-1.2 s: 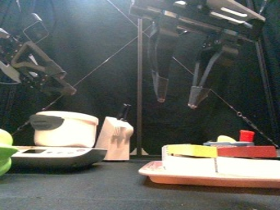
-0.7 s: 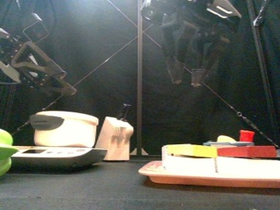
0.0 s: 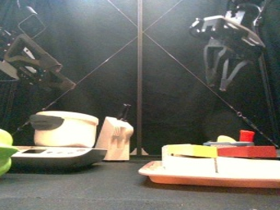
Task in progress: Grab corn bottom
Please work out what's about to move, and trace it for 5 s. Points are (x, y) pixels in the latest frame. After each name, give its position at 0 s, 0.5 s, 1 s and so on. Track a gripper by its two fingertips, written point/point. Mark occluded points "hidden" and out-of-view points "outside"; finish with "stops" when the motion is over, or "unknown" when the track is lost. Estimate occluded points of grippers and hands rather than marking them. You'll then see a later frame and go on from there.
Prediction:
left gripper: (61, 67)/(75, 86) (76, 66)/(81, 84) (83, 83)/(83, 98) (73, 97)/(76, 108) (75, 113)/(76, 114) (78, 126)/(85, 122) (79, 131)/(85, 127) (82, 124)/(85, 121) (76, 120)/(81, 119) (72, 124)/(78, 121) (68, 129)/(75, 124)
right gripper: (210, 86)/(223, 90) (204, 90)/(213, 96) (207, 105)/(217, 109) (209, 109)/(220, 113) (212, 117)/(222, 120) (213, 121)/(224, 124) (216, 124)/(227, 126) (217, 126)/(229, 128) (218, 128)/(231, 130) (218, 132)/(230, 134) (219, 136)/(230, 138)

